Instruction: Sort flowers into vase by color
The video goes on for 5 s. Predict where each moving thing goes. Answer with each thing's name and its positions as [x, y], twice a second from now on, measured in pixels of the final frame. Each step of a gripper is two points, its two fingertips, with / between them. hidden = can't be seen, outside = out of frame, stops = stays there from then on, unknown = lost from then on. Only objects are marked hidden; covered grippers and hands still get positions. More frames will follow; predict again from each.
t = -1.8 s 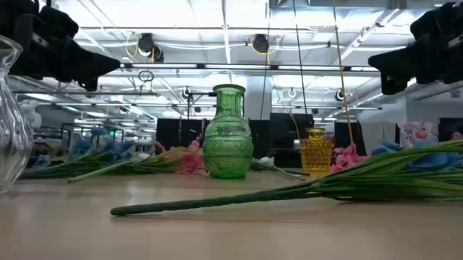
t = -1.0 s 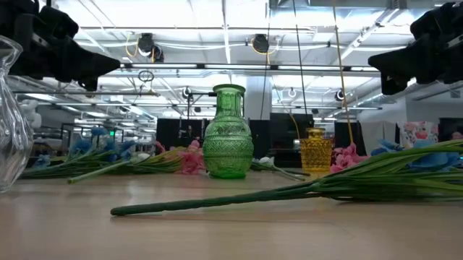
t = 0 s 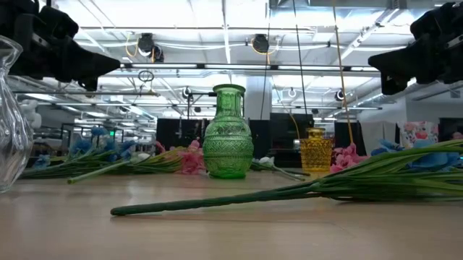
robot's left gripper: [118, 67]/[118, 66] [118, 67]/[118, 66] [118, 67]/[118, 66] [118, 67]/[118, 66] [118, 67]/[118, 66] [118, 67]/[118, 66] [119, 64]/[118, 64] [122, 63]/[121, 62] outside [158, 5]/[158, 4] [150, 34]/[150, 32]
robot's right gripper: [370, 62]/[370, 62] [370, 62]/[370, 62] [370, 62]/[370, 62] [370, 62]/[370, 62] [368, 63]/[368, 63] [373, 1]/[373, 1] outside [299, 19]/[299, 19] [304, 31]/[304, 31] [305, 30]/[305, 30] [306, 41]/[306, 41]

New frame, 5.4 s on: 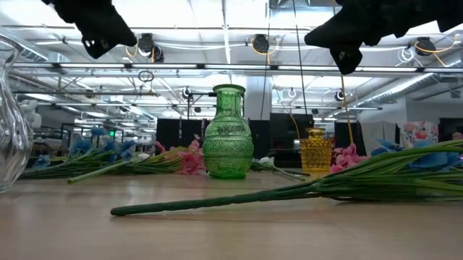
white rosebud with light green stem: [116, 166] [116, 166] [116, 166] [116, 166] [116, 166] [116, 166] [116, 166] [116, 166] [134, 135] [156, 95] [178, 56]
pink flower bunch with green leaves: [163, 162] [163, 162] [163, 162] [163, 162] [163, 162] [163, 162] [163, 162] [163, 162] [168, 162] [174, 163] [179, 163]
robot's left gripper: [137, 44]/[137, 43] [150, 61]/[151, 59] [150, 82]/[158, 68] [138, 89]/[148, 75] [122, 124]/[137, 112] [115, 138]/[132, 127] [110, 161]/[132, 153] [114, 178]/[134, 171] [121, 176]/[122, 176] [148, 133]/[149, 133] [179, 59]/[179, 59]

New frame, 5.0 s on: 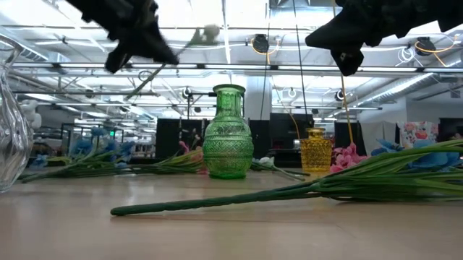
white rosebud with light green stem: [178, 56] [181, 19] [181, 10] [191, 9] [191, 10] [186, 12] [184, 12] hidden [297, 8] [305, 14] [321, 12]
robot's left gripper: [179, 59]/[179, 59] outside outside outside outside outside outside outside outside [178, 31]/[184, 7] [172, 37]/[178, 14]
robot's right gripper: [307, 42]/[307, 42] [298, 16]/[298, 16] outside outside outside outside outside outside outside outside outside

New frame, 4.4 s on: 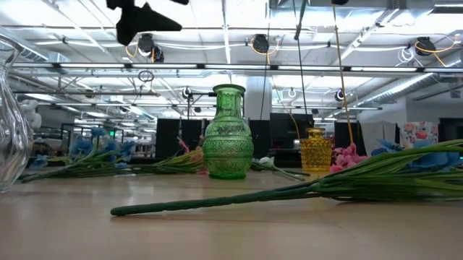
white rosebud with light green stem: [302, 14] [318, 12] [333, 10] [340, 8] [332, 13] [324, 18] [314, 22] [318, 27] [320, 28] [316, 29] [310, 30]
robot's left gripper: [181, 28]/[187, 3] [172, 38]/[177, 14] [172, 38]/[178, 15] [172, 38]/[178, 16] [179, 29]/[184, 9] [181, 34]/[188, 17] [190, 20]/outside [190, 27]/[197, 8] [190, 41]/[199, 25] stops
robot's right gripper: outside outside outside outside outside outside outside outside [316, 6]/[316, 7] [303, 20]/[303, 20] [303, 20]/[303, 20]

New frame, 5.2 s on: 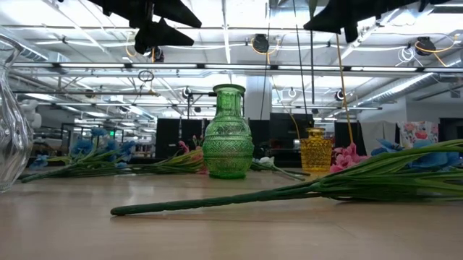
white rosebud with light green stem: [312, 32] [310, 32] [288, 23] [263, 14] [239, 19] [225, 23] [230, 27] [231, 30] [227, 33] [221, 42] [215, 53]
robot's left gripper: [193, 42]/[200, 26] [193, 42]/[200, 26] [193, 45]/[201, 30] [191, 55]/[198, 39] [202, 30]/[206, 8] [205, 15]/outside [206, 6]/outside outside [207, 3]/outside [201, 23]/[202, 5] [184, 39]/[183, 22]
robot's right gripper: [304, 26]/[305, 26] [302, 22]/[302, 22] outside outside outside outside outside outside outside [208, 14]/[208, 14] [202, 41]/[202, 41]

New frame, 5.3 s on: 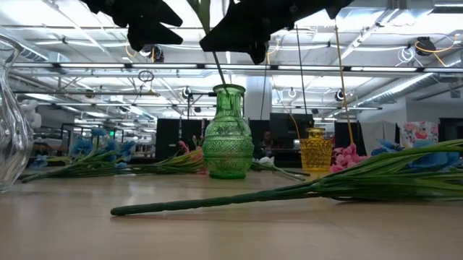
white rosebud with green stem: [276, 168] [276, 168] [276, 168] [276, 168] [276, 168] [276, 168] [276, 168] [272, 168] [266, 113] [328, 27] [369, 12]
robot's left gripper: [182, 41]/[181, 24] [182, 41]/[181, 24] [180, 44]/[180, 27] [180, 44]/[180, 27] [180, 45]/[180, 28] [179, 45]/[179, 28] [179, 45]/[179, 28] [179, 45]/[179, 28] [179, 46]/[179, 29] [179, 46]/[180, 30] [163, 28]/[161, 5]
robot's right gripper: [204, 46]/[205, 48] [205, 45]/[212, 59] [239, 17]/[245, 40] [277, 79]/[289, 90] [274, 131]/[292, 139] [267, 160]/[288, 165] [276, 173]/[288, 173] [282, 171]/[283, 171] [275, 112]/[275, 112] [303, 20]/[303, 20] outside

